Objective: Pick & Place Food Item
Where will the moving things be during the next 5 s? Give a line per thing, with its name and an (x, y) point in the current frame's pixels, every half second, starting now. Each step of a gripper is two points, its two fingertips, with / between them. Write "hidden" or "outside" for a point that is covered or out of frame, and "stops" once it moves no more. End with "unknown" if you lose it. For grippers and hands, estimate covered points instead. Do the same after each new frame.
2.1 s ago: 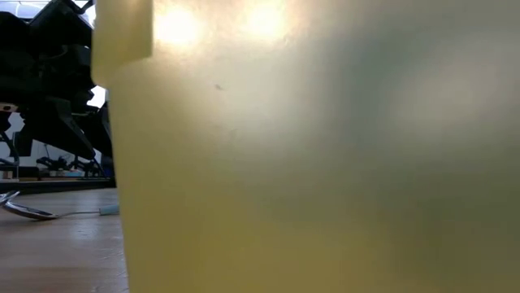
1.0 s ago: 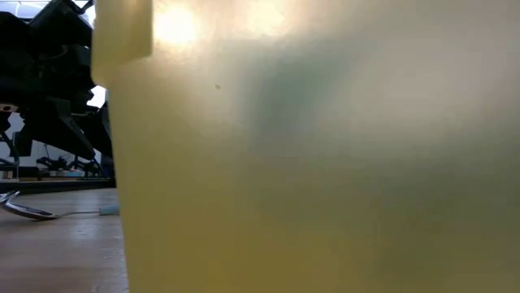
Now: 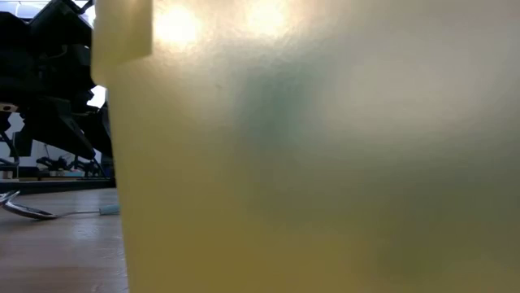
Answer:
translucent yellow plastic container: (315, 145) (315, 145) (311, 144) (299, 143) (299, 143) (299, 143) (299, 143) (299, 143) (299, 143) (299, 143) (288, 144)
robot's right gripper: (220, 197)/(222, 194) (225, 205)/(226, 203) (229, 208)/(230, 206) (229, 207)/(229, 207) (229, 207)/(229, 207) (226, 193)/(226, 193) (234, 136)/(234, 136) (252, 74)/(253, 75) (297, 73)/(299, 75) (304, 122)/(305, 124) (307, 161)/(308, 163)

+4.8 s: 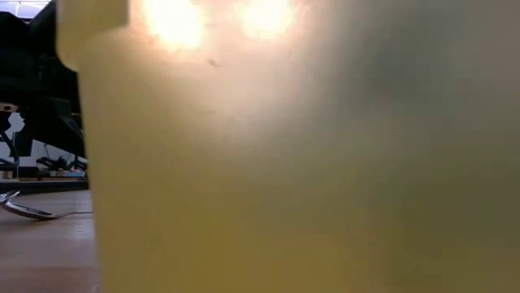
translucent yellow plastic container: (299, 143) (271, 146) (260, 146) stops
robot's left gripper: (115, 155)/(92, 156) (115, 155)/(92, 156) (115, 155)/(92, 156) (115, 155)/(92, 156) (115, 155)/(92, 156) (115, 155)/(92, 156) (122, 157)/(106, 157) stops
robot's right gripper: (308, 145)/(310, 147) (320, 182)/(321, 184) (321, 182)/(325, 185) (307, 168)/(324, 182) (307, 123)/(319, 137) (296, 131)/(298, 133) (313, 157)/(306, 155) (295, 161)/(284, 161) (298, 184)/(284, 181) (292, 187)/(278, 184) (287, 219)/(274, 218)

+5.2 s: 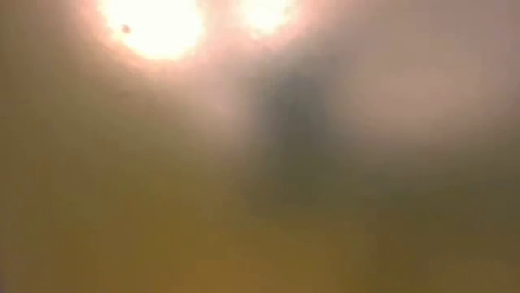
robot's right gripper: (280, 221)/(269, 220) (262, 208)/(257, 207) (263, 210)/(259, 209) (261, 209)/(261, 209) (252, 172)/(252, 172) (262, 102)/(261, 102) (299, 89)/(298, 89) (324, 140)/(322, 140) (325, 152)/(323, 152) (327, 152)/(317, 154) (310, 133)/(295, 139)

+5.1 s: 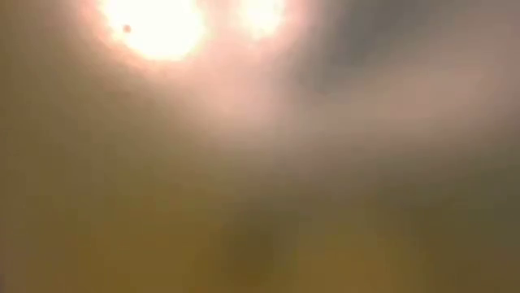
robot's left gripper: (122, 157)/(106, 157) (122, 157)/(105, 157) (121, 159)/(104, 159) (120, 160)/(103, 161) (120, 160)/(103, 161) (120, 160)/(103, 161) (120, 160)/(103, 161) (120, 161)/(103, 161) (144, 131)/(136, 121) (154, 96)/(150, 83) (133, 127)/(140, 118)
robot's right gripper: (288, 114)/(277, 121) (202, 82)/(201, 86) (236, 48)/(236, 54) (332, 38)/(329, 45) (364, 31)/(363, 36) (357, 37)/(356, 42) (354, 39)/(352, 44) stops

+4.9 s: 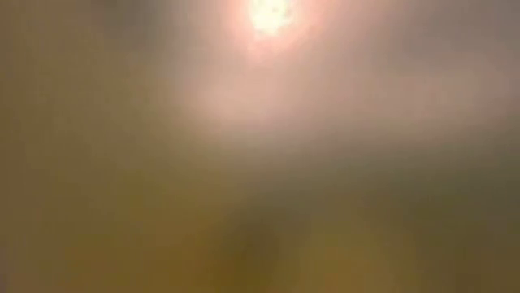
robot's left gripper: (143, 121)/(149, 113) (69, 153)/(77, 142) (73, 193)/(79, 190) (76, 214)/(78, 219) (81, 216)/(83, 218) (84, 217)/(85, 217) (90, 180)/(90, 180) (118, 134)/(118, 134) (179, 88)/(179, 88) (239, 31)/(239, 30) (284, 57)/(284, 56)

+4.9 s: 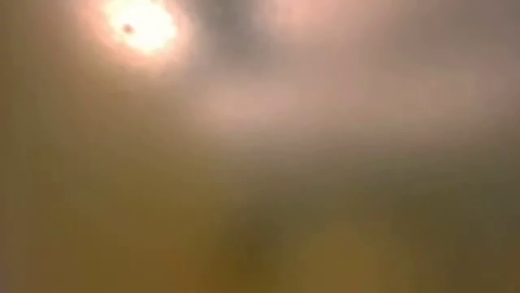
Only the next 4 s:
robot's left gripper: (279, 47)/(279, 47) (287, 110)/(287, 109) (275, 125)/(296, 99) (228, 54)/(246, 21) (64, 71)/(94, 45) outside outside outside outside

